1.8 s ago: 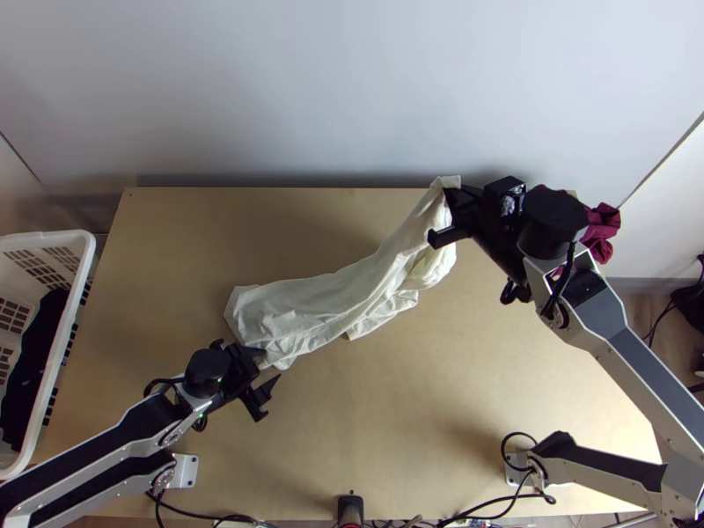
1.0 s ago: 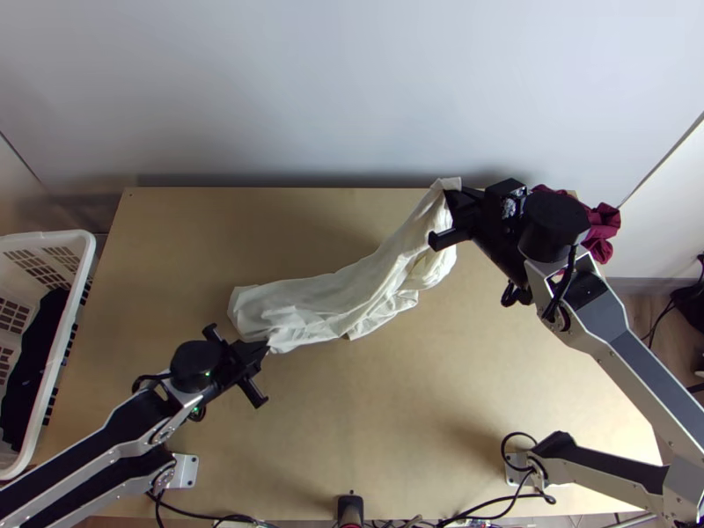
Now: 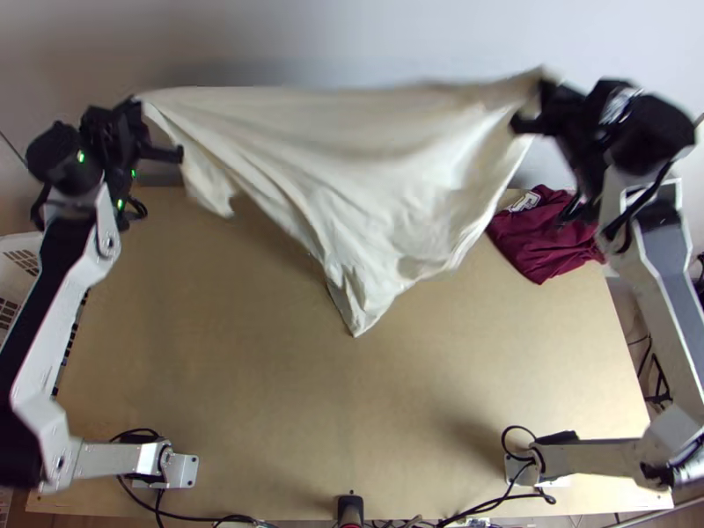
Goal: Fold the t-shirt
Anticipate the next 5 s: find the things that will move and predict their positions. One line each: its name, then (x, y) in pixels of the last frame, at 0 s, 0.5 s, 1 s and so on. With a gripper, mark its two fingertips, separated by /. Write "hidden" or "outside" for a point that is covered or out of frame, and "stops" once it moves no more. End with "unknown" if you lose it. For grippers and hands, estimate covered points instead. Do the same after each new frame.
cream t-shirt: (354, 176) (396, 167) (401, 202) (424, 165) (508, 189) (537, 188) (524, 195) (516, 200) (522, 198) stops
robot's left gripper: (140, 97)/(140, 97) (177, 146)/(177, 146) (195, 200)/(195, 200) (138, 182)/(138, 182) (186, 259)/(238, 291) (231, 269)/(272, 297) (298, 272)/(333, 300) (360, 271)/(390, 298) (401, 267)/(428, 293) (416, 262)/(442, 285) (429, 257)/(454, 279)
robot's right gripper: (544, 72)/(545, 72) (579, 49)/(580, 49) (584, 39)/(585, 39) outside outside outside (584, 27)/(585, 27) (589, 37)/(590, 37) (603, 36)/(604, 36) (613, 43)/(614, 43) (616, 47)/(617, 47)

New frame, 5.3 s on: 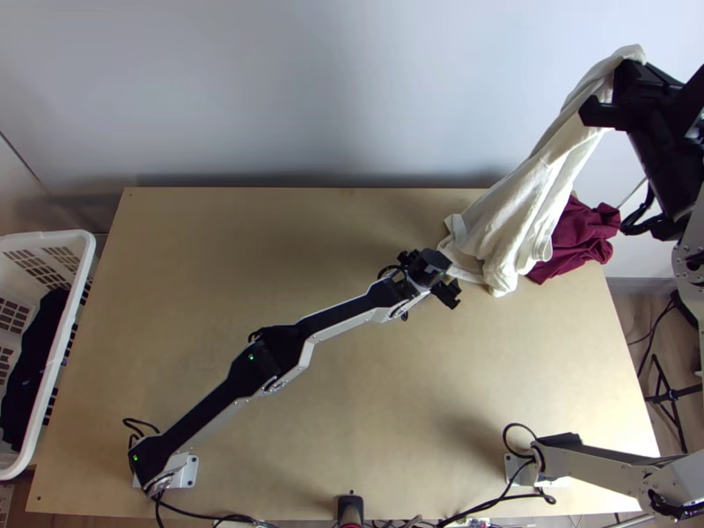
cream t-shirt: (526, 198) (518, 198) (511, 198) (504, 198) (450, 195) (405, 144) (407, 186) (421, 251) (434, 290) (436, 275) (463, 256)
robot's left gripper: (433, 260)/(456, 281) (444, 271)/(447, 273) (435, 260)/(435, 260) (373, 177)/(373, 177) (203, 120)/(203, 120) (40, 139)/(40, 139) (85, 225)/(85, 225) (124, 269)/(124, 269) (124, 320)/(124, 320) (126, 254)/(126, 254) (141, 242)/(152, 235)
robot's right gripper: (618, 48)/(619, 48) (623, 49)/(624, 49) (626, 52)/(626, 52) (616, 47)/(617, 47) (640, 35)/(641, 35) outside outside outside (700, 95)/(701, 95) (688, 89)/(689, 89) (675, 91)/(675, 91)

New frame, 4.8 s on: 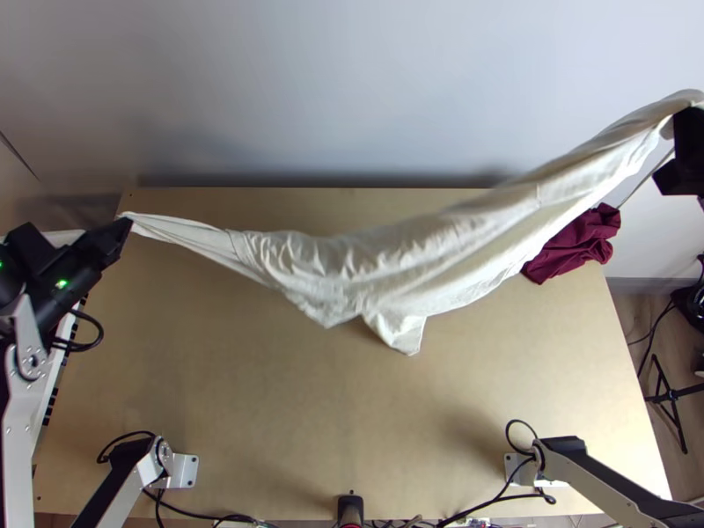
cream t-shirt: (427, 251) (516, 263) (546, 266) (535, 263) (532, 262) (532, 262) (534, 262) (538, 261) (530, 253) (498, 229) (444, 207)
robot's left gripper: (132, 220)/(132, 220) (184, 280)/(200, 280) (247, 312)/(263, 322) (334, 320)/(350, 338) (418, 308)/(434, 328) (478, 321)/(493, 342) (504, 325)/(520, 345) (510, 324)/(512, 326) (494, 281)/(494, 281) (365, 176)/(365, 176) (274, 189)/(286, 189)
robot's right gripper: (677, 90)/(678, 90) (666, 90)/(666, 90) (644, 92)/(645, 92) (622, 98)/(622, 98) (624, 97)/(625, 97) (623, 97)/(624, 98) (629, 98)/(629, 98) (645, 99)/(646, 99) (642, 98)/(642, 98) (623, 90)/(624, 90) (575, 75)/(576, 75)

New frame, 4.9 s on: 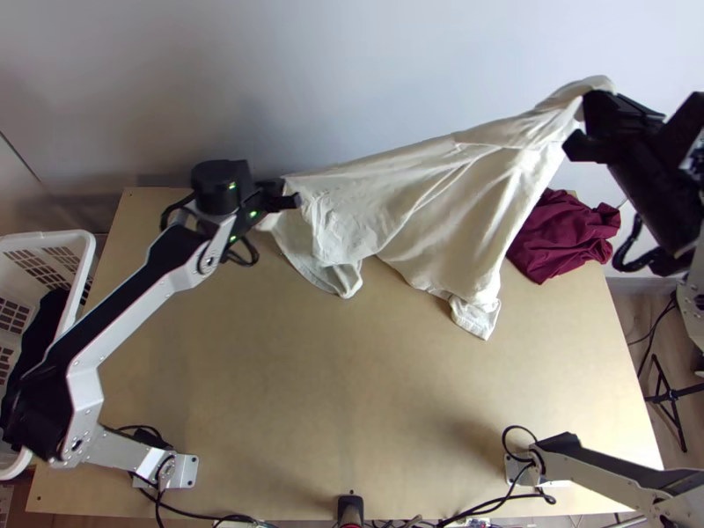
cream t-shirt: (442, 203) (449, 222) (457, 225) (464, 229) (469, 228) stops
robot's left gripper: (281, 181)/(285, 181) (277, 214)/(302, 215) (309, 283)/(329, 300) (348, 320)/(368, 342) (386, 315)/(404, 335) (374, 291)/(394, 307) (385, 291)/(404, 307) (405, 288)/(425, 304) (418, 294)/(439, 311) (422, 305)/(442, 322) (430, 305)/(431, 306)
robot's right gripper: (583, 78)/(584, 78) (563, 71)/(564, 71) (561, 66)/(561, 66) (559, 70)/(559, 71) (577, 67)/(578, 67) (586, 61)/(587, 62) (588, 55)/(589, 55) (586, 54)/(587, 54) (580, 56)/(581, 56) (580, 55)/(581, 55) (588, 51)/(589, 51)

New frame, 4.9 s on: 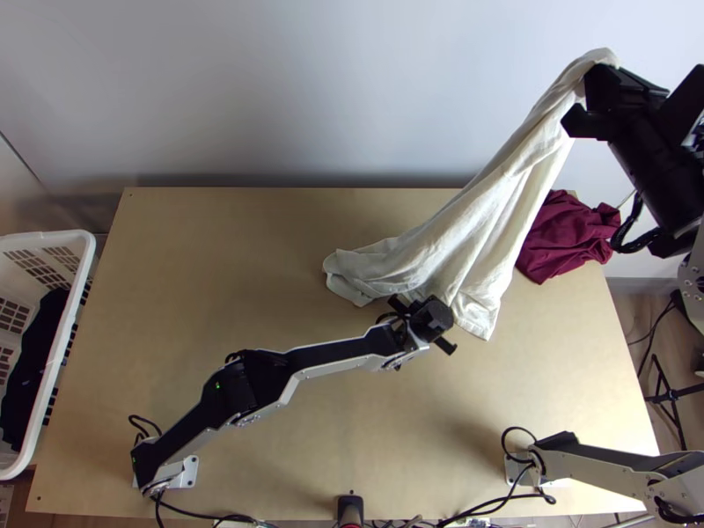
cream t-shirt: (473, 226) (472, 226) (453, 237) (396, 264) (362, 277) (387, 282) (391, 314) (363, 280) (336, 247) (331, 251) (333, 264)
robot's left gripper: (432, 307)/(437, 311) (398, 269)/(398, 269) (319, 215)/(319, 215) (216, 204)/(216, 204) (106, 223)/(106, 223) outside outside outside (138, 146)/(138, 146) (183, 160)/(183, 160) (206, 195)/(206, 195)
robot's right gripper: (586, 52)/(587, 52) (594, 55)/(594, 55) (545, 91)/(545, 91) (533, 165)/(534, 165) (638, 172)/(639, 172) outside outside (647, 48)/(648, 48) (464, 94)/(464, 94) (438, 118)/(438, 118) (429, 178)/(429, 178)

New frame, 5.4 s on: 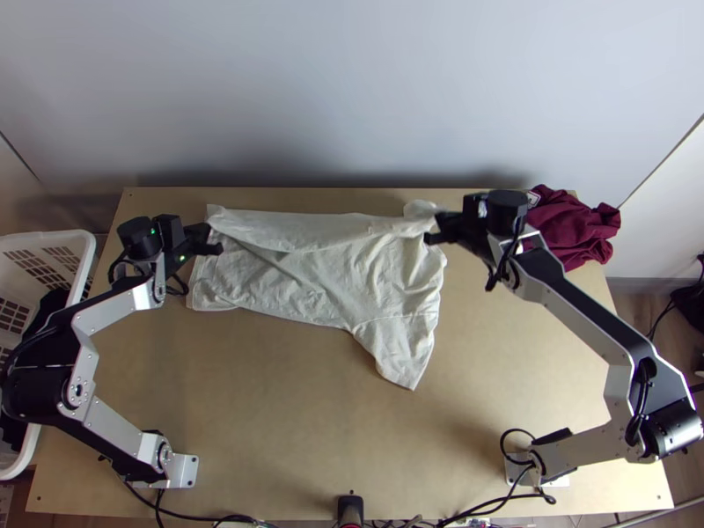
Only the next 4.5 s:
robot's left gripper: (211, 225)/(211, 225) (200, 246)/(205, 246) (181, 267)/(204, 270) (182, 301)/(204, 306) (183, 315)/(204, 317) (187, 309)/(208, 310) (190, 306)/(211, 306) (194, 304)/(215, 304) (194, 304)/(215, 304) (203, 296)/(205, 296)
robot's right gripper: (435, 212)/(435, 212) (428, 247)/(431, 246) (416, 276)/(450, 264) (418, 329)/(451, 312) (422, 355)/(453, 338) (413, 386)/(440, 369) (400, 401)/(425, 383) (397, 393)/(418, 379) (408, 367)/(409, 367) (409, 360)/(409, 360)

